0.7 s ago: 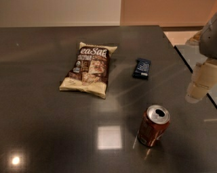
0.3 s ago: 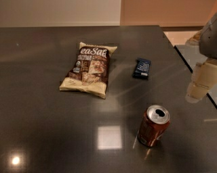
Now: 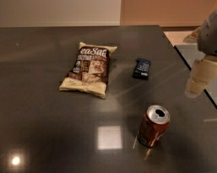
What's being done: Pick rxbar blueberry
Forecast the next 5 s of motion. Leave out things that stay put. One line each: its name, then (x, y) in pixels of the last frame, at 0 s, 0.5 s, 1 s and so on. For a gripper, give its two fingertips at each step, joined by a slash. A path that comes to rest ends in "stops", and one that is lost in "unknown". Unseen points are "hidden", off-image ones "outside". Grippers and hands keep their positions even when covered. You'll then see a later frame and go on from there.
dark blue snack bar: (142, 69) (142, 69) (142, 69) (142, 69) (142, 69) (142, 69) (142, 69) (142, 69) (142, 69) (141, 68) (140, 64)
robot gripper: (184, 41)/(190, 96) (176, 39)/(187, 86) (164, 39)/(181, 81) (149, 41)/(172, 77) (134, 44)/(163, 74) (126, 49)/(158, 74) (123, 55)/(158, 76) (123, 61)/(157, 78) (130, 65)/(152, 77) (134, 67)/(147, 74) (133, 63)/(146, 71)

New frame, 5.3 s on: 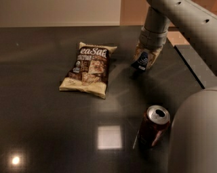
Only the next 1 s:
dark blue snack bar: (142, 61) (145, 53) (148, 43)
robot gripper: (134, 61)/(147, 69) (138, 52)/(152, 60) (141, 42)/(155, 51)

